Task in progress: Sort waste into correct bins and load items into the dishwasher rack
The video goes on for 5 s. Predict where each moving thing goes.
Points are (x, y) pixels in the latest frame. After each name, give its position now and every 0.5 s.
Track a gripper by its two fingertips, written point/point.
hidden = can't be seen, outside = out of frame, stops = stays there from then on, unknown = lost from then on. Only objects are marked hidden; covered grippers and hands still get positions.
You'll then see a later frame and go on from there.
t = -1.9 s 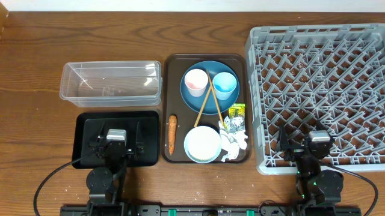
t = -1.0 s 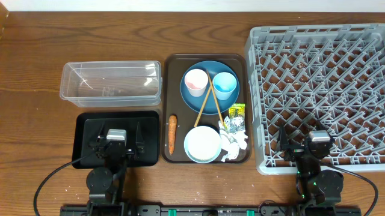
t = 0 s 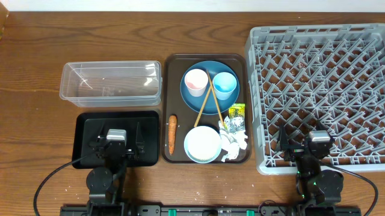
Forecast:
robot's left gripper: (106, 122)/(138, 124) (106, 122)/(138, 124) (109, 121)/(141, 124) (139, 125)/(159, 130) (141, 126)/(160, 131) (135, 130)/(162, 124) (152, 126)/(163, 123) (152, 127)/(166, 125) (160, 128)/(171, 126) (165, 129)/(175, 128) (168, 131)/(173, 130)

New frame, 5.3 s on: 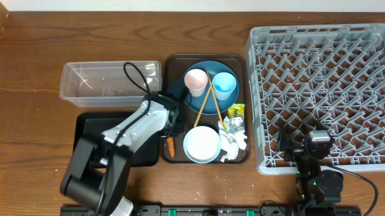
orange carrot: (170, 137) (146, 125) (114, 143) (106, 148) (106, 148) (106, 148) (106, 148) (106, 148) (106, 148) (106, 148) hidden
robot's left gripper: (167, 133)/(171, 132) (140, 116)/(144, 115) (107, 138)/(111, 136) (98, 140)/(112, 131) (126, 132)/(141, 124) (188, 134)/(202, 133) (226, 145)/(240, 148) (228, 147)/(241, 149) (233, 147)/(234, 147) (239, 138)/(239, 138) (212, 109)/(213, 109)

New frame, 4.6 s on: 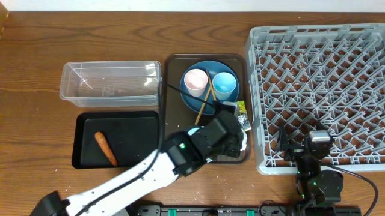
crumpled white tissue: (236, 139) hidden hidden hidden hidden hidden (141, 86) stops
robot's left gripper: (238, 135)/(239, 135) (199, 100)/(201, 100) (138, 74)/(139, 73) (120, 75)/(138, 68) (141, 87)/(163, 80) (209, 128)/(232, 127) (227, 131)/(250, 130) (228, 130)/(249, 127) (229, 124)/(243, 122) (231, 124)/(238, 123) (229, 129)/(229, 129)

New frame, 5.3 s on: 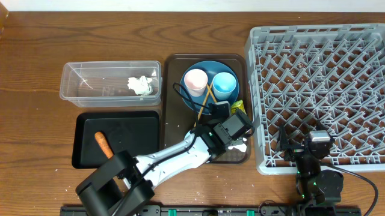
yellow and silver wrapper: (239, 116) (226, 101) (217, 91) hidden hidden hidden (132, 86) stops
robot's left gripper: (231, 131)/(232, 131) (237, 122)/(238, 122) (192, 96)/(193, 96) (142, 87)/(143, 86) (127, 92)/(136, 84) (136, 93)/(157, 77) (181, 128)/(196, 123) (226, 139)/(241, 139) (230, 138)/(244, 137) (230, 136)/(243, 135) (227, 136)/(241, 135)

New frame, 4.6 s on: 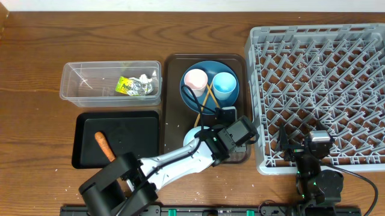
white paper napkin: hidden hidden hidden hidden hidden (240, 140) (213, 106) hidden hidden hidden (111, 89)
robot's left gripper: (229, 137)/(242, 136) (226, 137)/(240, 136) (228, 137)/(237, 137) (231, 137)/(232, 137) (239, 143)/(239, 143) (249, 134)/(249, 134) (213, 93)/(214, 93) (136, 64)/(136, 63) (104, 73)/(108, 69) (128, 99)/(146, 81) (172, 138)/(185, 131)

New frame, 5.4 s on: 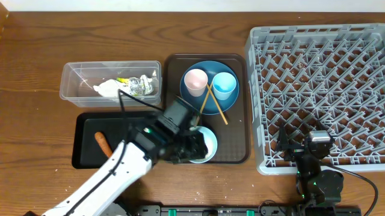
robot's left gripper: (192, 154)/(207, 152) (215, 155)/(230, 155) (217, 152)/(232, 152) (215, 151)/(230, 151) (214, 147)/(228, 148) (217, 144)/(232, 145) (215, 142)/(230, 143) (213, 145)/(227, 146) (212, 146)/(226, 147) (213, 147)/(224, 147) (212, 149)/(221, 150)

